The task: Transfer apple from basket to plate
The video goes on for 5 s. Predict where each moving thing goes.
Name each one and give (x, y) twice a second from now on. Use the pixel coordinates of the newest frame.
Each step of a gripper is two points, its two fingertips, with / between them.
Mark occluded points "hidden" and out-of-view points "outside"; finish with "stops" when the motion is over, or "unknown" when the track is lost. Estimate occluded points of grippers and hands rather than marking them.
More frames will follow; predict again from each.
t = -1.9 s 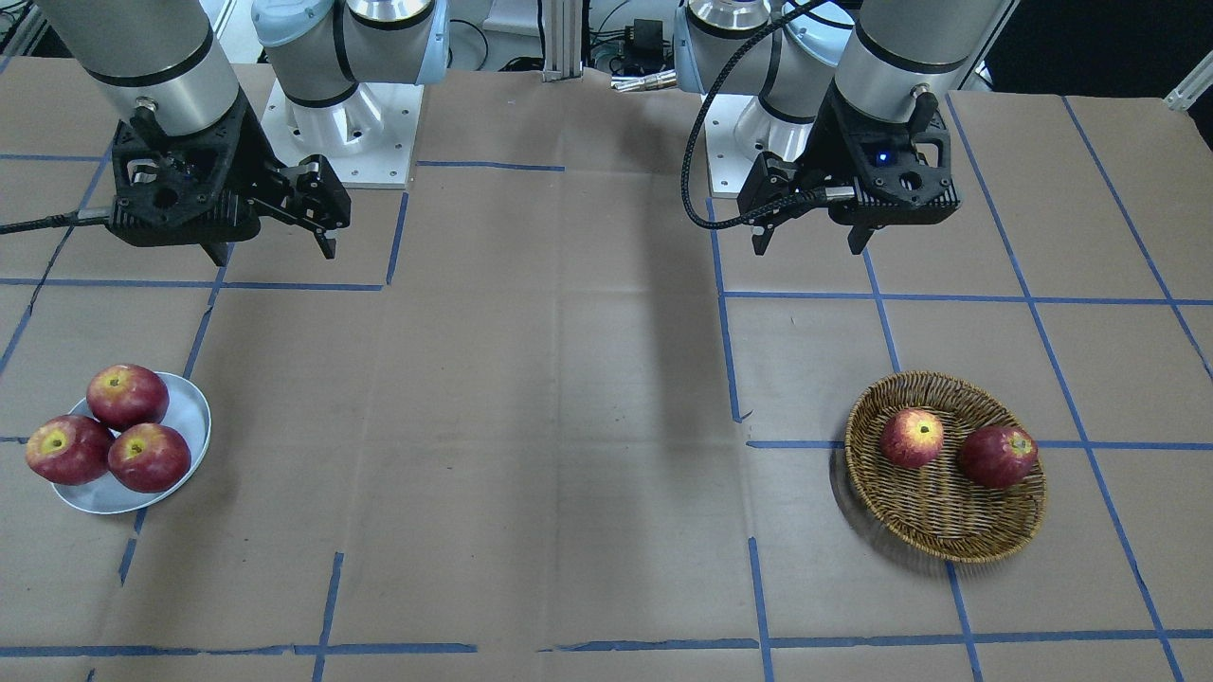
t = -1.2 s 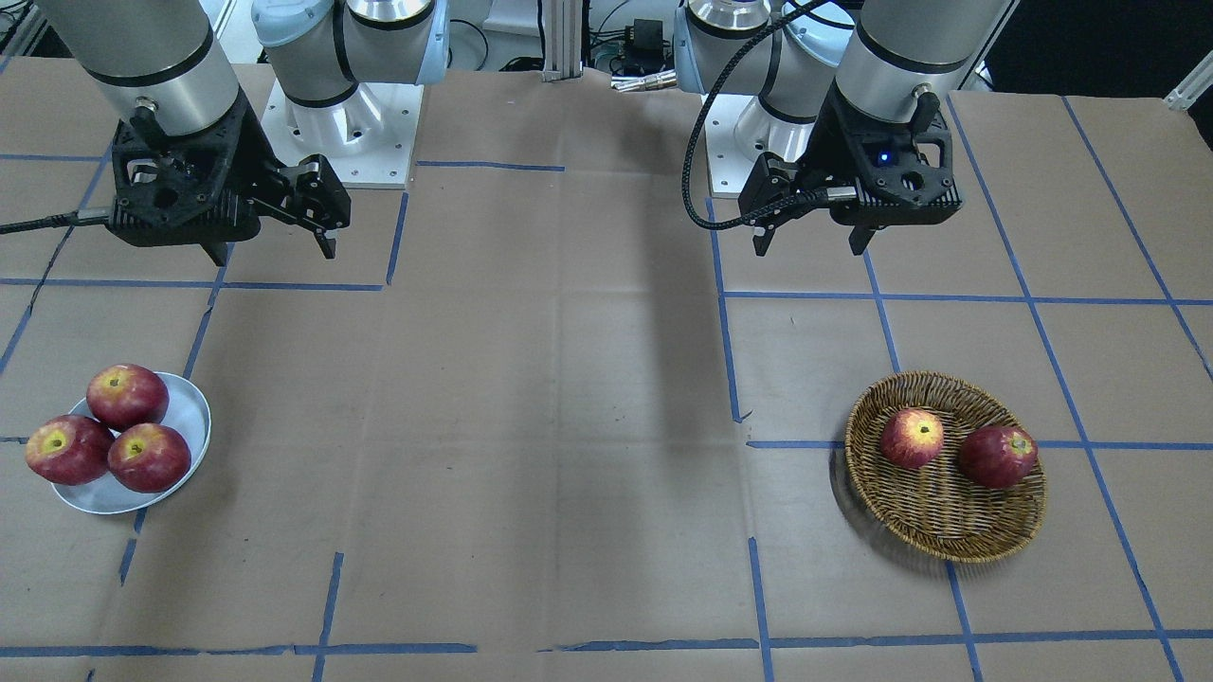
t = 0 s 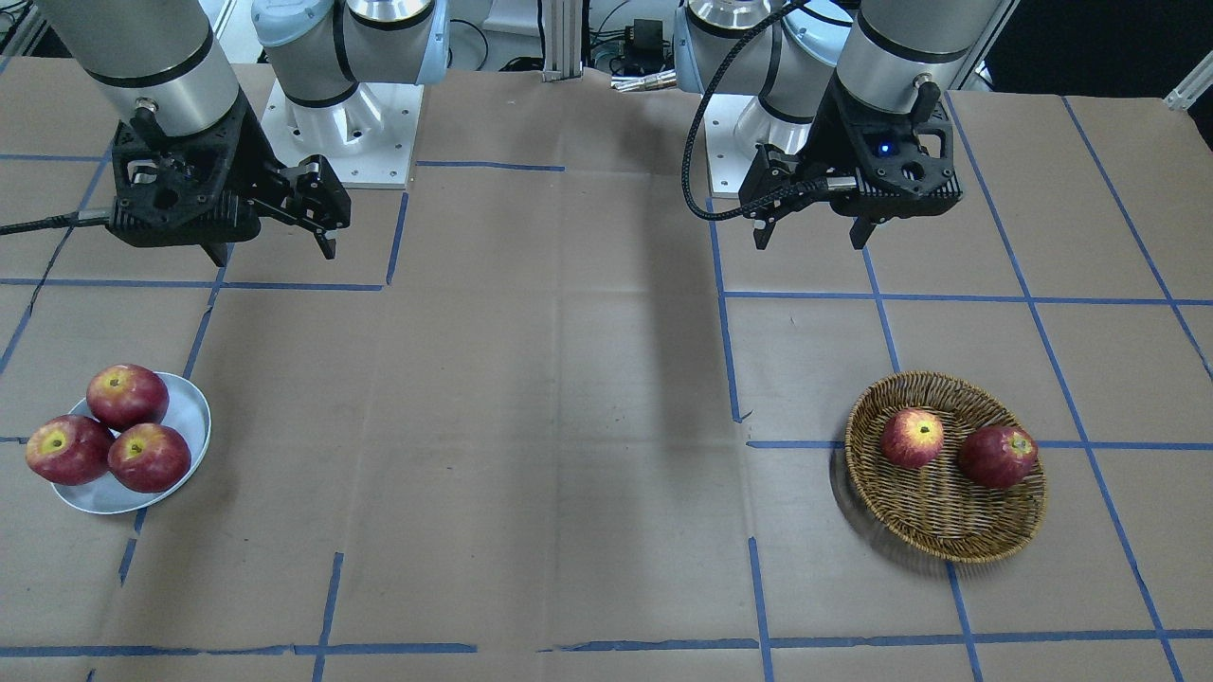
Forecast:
robot's left gripper: (849, 245)/(762, 245) (847, 243)/(760, 243) (856, 247)/(770, 246) (906, 294)/(819, 287) (954, 373)/(872, 363) (954, 417)/(880, 400) (952, 454)/(882, 437) (946, 453)/(879, 435) (939, 456)/(876, 439) (929, 458)/(877, 445) (940, 450)/(897, 440)

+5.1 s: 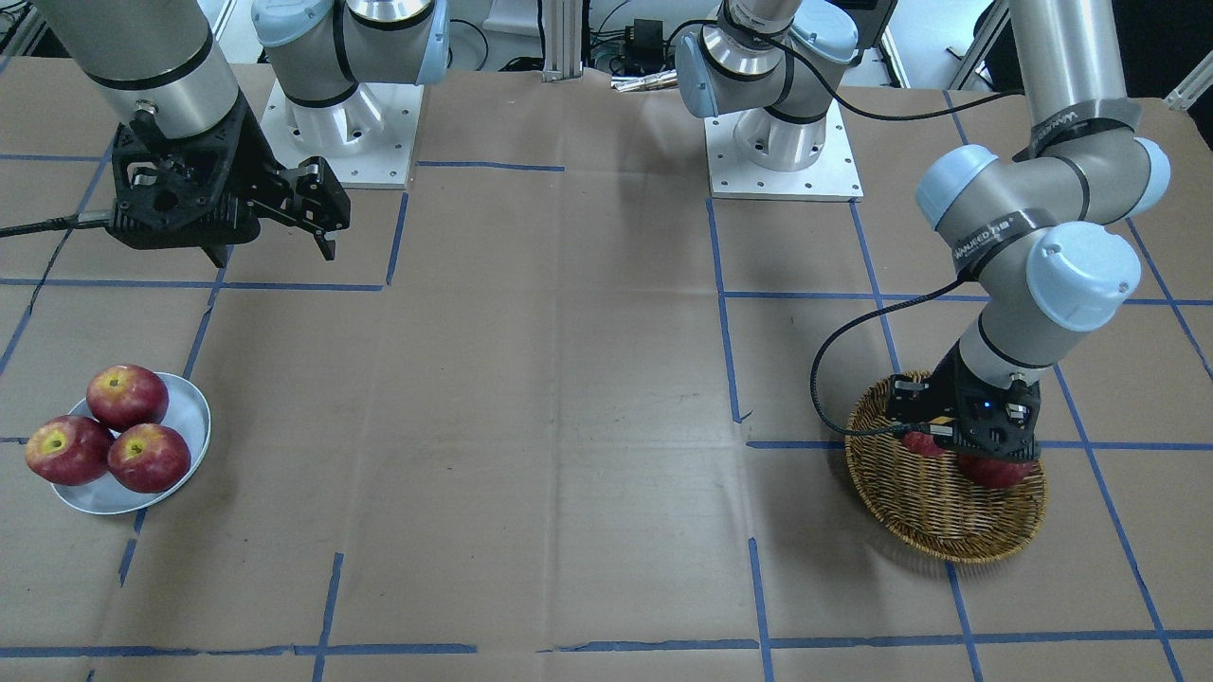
red-yellow apple: (923, 428) hidden hidden hidden hidden (550, 438) stops
robot's left gripper: (939, 443)/(894, 433) (824, 425)/(778, 420) (681, 427)/(636, 423) (588, 430)/(545, 426) (570, 444)/(528, 439) (570, 450)/(528, 445) (586, 446)/(515, 439) (665, 408)/(584, 396) (802, 295)/(713, 282) (862, 242)/(774, 236) (871, 241)/(784, 238)
robot's right gripper: (328, 251)/(230, 257) (328, 251)/(230, 258) (328, 251)/(230, 258) (328, 251)/(230, 258) (328, 251)/(230, 258) (329, 251)/(230, 258) (330, 256)/(233, 263) (333, 271)/(235, 278) (370, 319)/(276, 322) (486, 377)/(402, 378) (565, 432)/(491, 433)

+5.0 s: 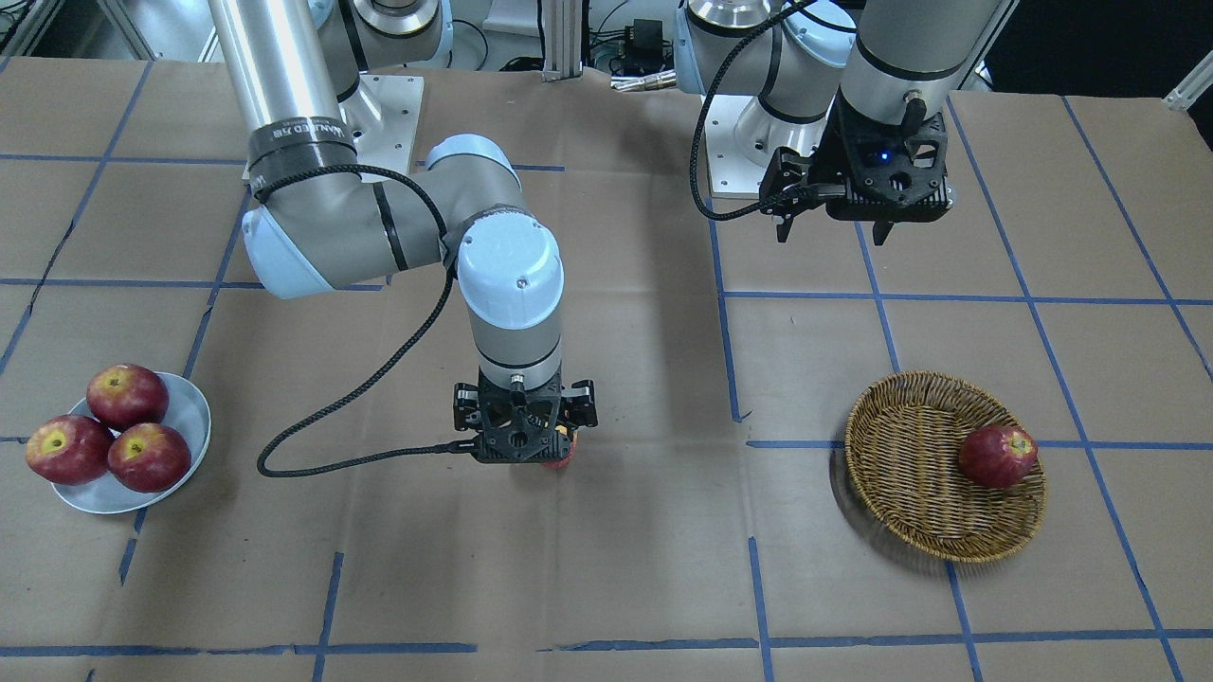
red-yellow apple: (550, 438) (550, 438) (550, 438) (509, 435) (429, 431) (348, 426) (247, 423) (146, 419) (71, 416) (80, 413) (90, 410)
robot's left gripper: (871, 241)/(784, 238) (870, 251)/(783, 248) (871, 251)/(784, 249) (867, 252)/(781, 249) (866, 258)/(779, 255) (863, 257)/(774, 254) (863, 257)/(774, 253) (859, 253)/(770, 248) (849, 250)/(760, 244) stops
robot's right gripper: (565, 431)/(491, 433) (589, 448)/(521, 452) (588, 442)/(522, 445) (574, 439)/(526, 441) (546, 432)/(502, 432) (379, 421)/(328, 423) (177, 393)/(124, 401) (94, 397)/(41, 407) (114, 419)/(63, 430) (122, 423)/(72, 434) (117, 408)/(31, 424)

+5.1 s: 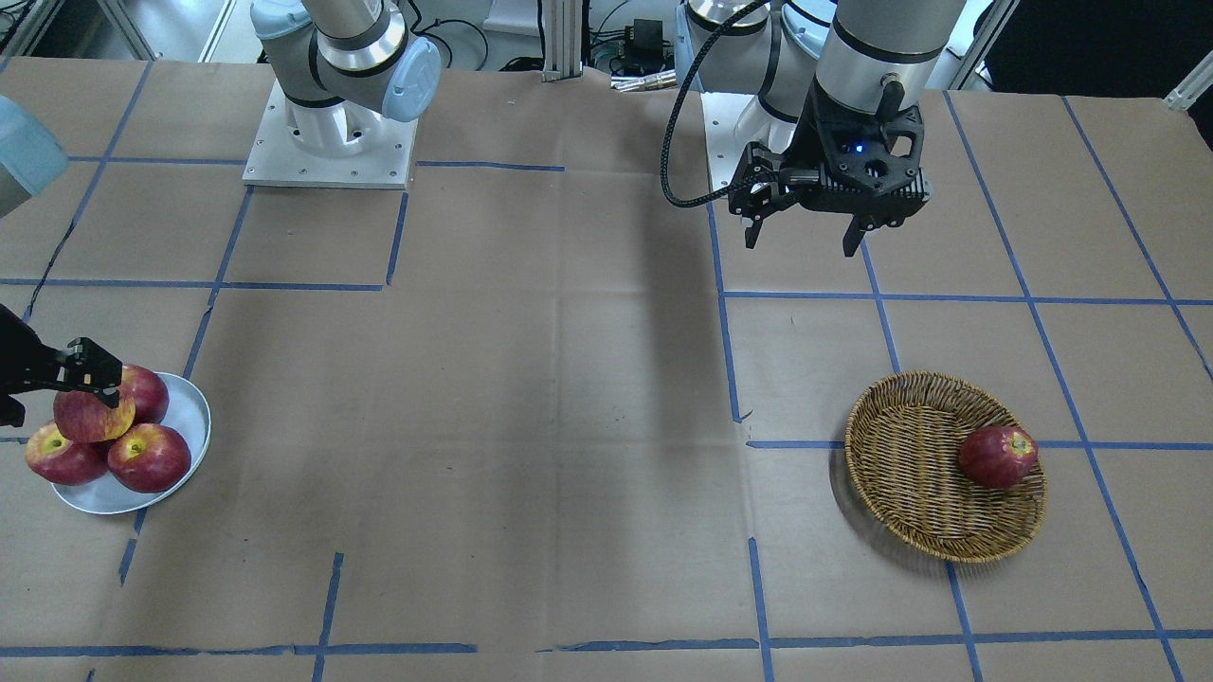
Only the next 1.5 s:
robot's right gripper: (113, 402)/(25, 419) (122, 359)/(29, 376) (235, 298)/(143, 309) (321, 252)/(230, 262)

